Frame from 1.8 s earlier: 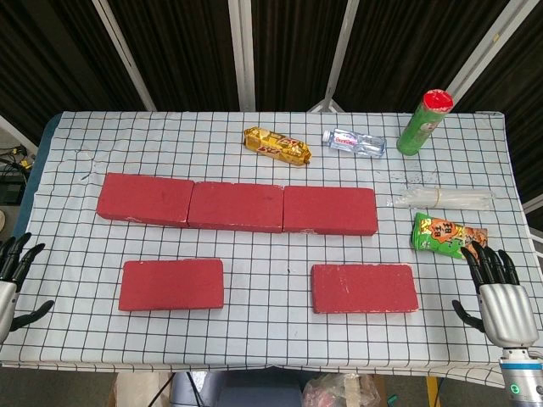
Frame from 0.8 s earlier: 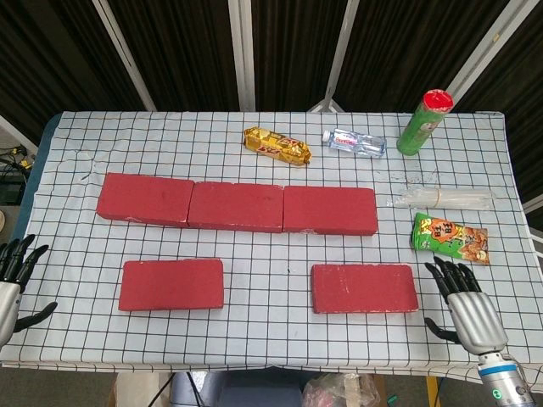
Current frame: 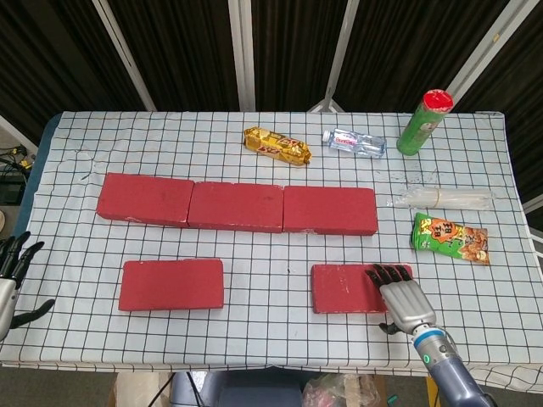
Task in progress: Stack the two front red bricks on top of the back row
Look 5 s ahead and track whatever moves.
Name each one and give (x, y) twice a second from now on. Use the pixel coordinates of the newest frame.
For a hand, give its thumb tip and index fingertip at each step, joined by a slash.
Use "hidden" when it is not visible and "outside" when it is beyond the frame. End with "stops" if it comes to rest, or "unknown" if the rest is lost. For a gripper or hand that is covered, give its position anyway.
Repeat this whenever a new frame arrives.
scuffed red brick: (364, 288) (364, 288) (364, 288) (364, 288) (364, 287) (365, 276) (353, 230) (298, 198) (283, 198) (276, 201) (278, 202)
left robot hand: (53, 301)/(43, 243) (53, 300)/(43, 243) (52, 300)/(41, 242) (52, 300)/(41, 242) (53, 301)/(43, 243) (54, 302)/(45, 245) (53, 298)/(42, 241) (60, 293)/(53, 238) (53, 289)/(42, 234) (50, 288)/(39, 233) (49, 288)/(38, 232)
right robot hand: (381, 325)/(367, 271) (369, 318)/(355, 265) (362, 315)/(349, 262) (361, 313)/(348, 261) (359, 311)/(346, 261) (360, 302)/(347, 250) (346, 259)/(334, 203) (285, 223)/(277, 170) (266, 219)/(263, 169) (261, 220)/(256, 175) (263, 220)/(259, 175)

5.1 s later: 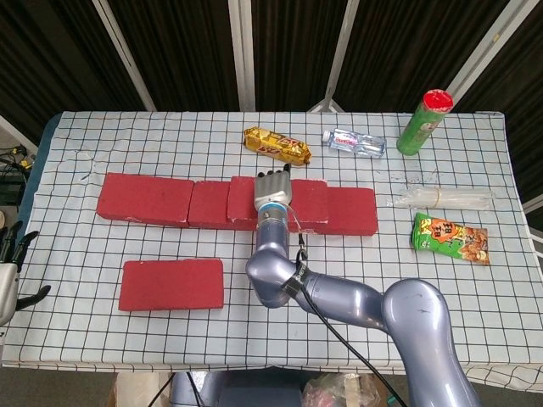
left robot hand: (49, 287)/(38, 232) (50, 288)/(39, 233) (50, 288)/(39, 233) (48, 287)/(36, 232) (53, 293)/(42, 238) (67, 307)/(64, 250) (88, 314)/(92, 257) (108, 313)/(124, 256) (132, 313)/(152, 257) (162, 315)/(180, 259) (165, 309)/(178, 253)
right robot hand: (264, 220)/(260, 175) (265, 221)/(260, 175) (265, 222)/(260, 175) (263, 221)/(255, 174) (316, 197)/(312, 137) (385, 223)/(386, 159) (439, 288)/(451, 227) (449, 310)/(463, 253) stops

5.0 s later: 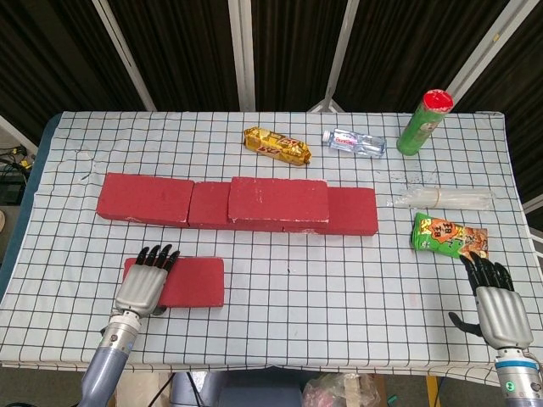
red brick: (172, 282) (172, 280) (172, 278) (173, 277) (173, 275) (174, 259) (172, 225) (160, 202) (155, 188) (164, 191) (172, 193)
left robot hand: (165, 309)/(178, 253) (158, 304)/(169, 248) (159, 302)/(171, 248) (161, 301)/(173, 250) (159, 298)/(174, 247) (155, 283)/(174, 231) (151, 248)/(172, 196) (138, 223)/(157, 173) (134, 208)/(151, 160) (145, 208)/(161, 162) (155, 210)/(171, 165)

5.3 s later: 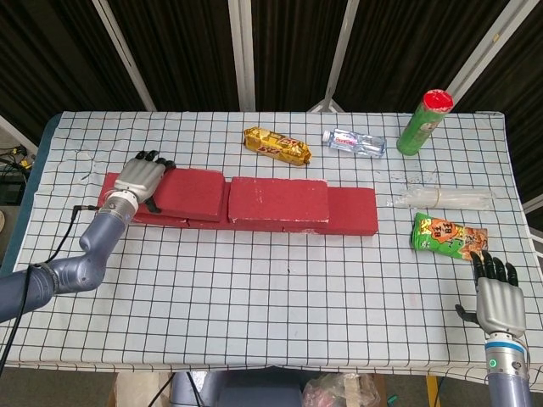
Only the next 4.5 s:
left robot hand: (160, 210)/(175, 166) (166, 212)/(182, 168) (169, 214)/(184, 169) (171, 214)/(185, 169) (170, 214)/(183, 169) (171, 214)/(184, 169) (172, 216)/(186, 168) (173, 217)/(187, 167) (160, 236)/(179, 179) (111, 285)/(121, 224)
right robot hand: (457, 306)/(472, 253) (457, 305)/(472, 253) (457, 305)/(472, 253) (457, 305)/(472, 253) (457, 305)/(472, 253) (457, 305)/(472, 253) (457, 305)/(472, 253) (457, 305)/(472, 253) (453, 304)/(466, 250) (447, 304)/(459, 249)

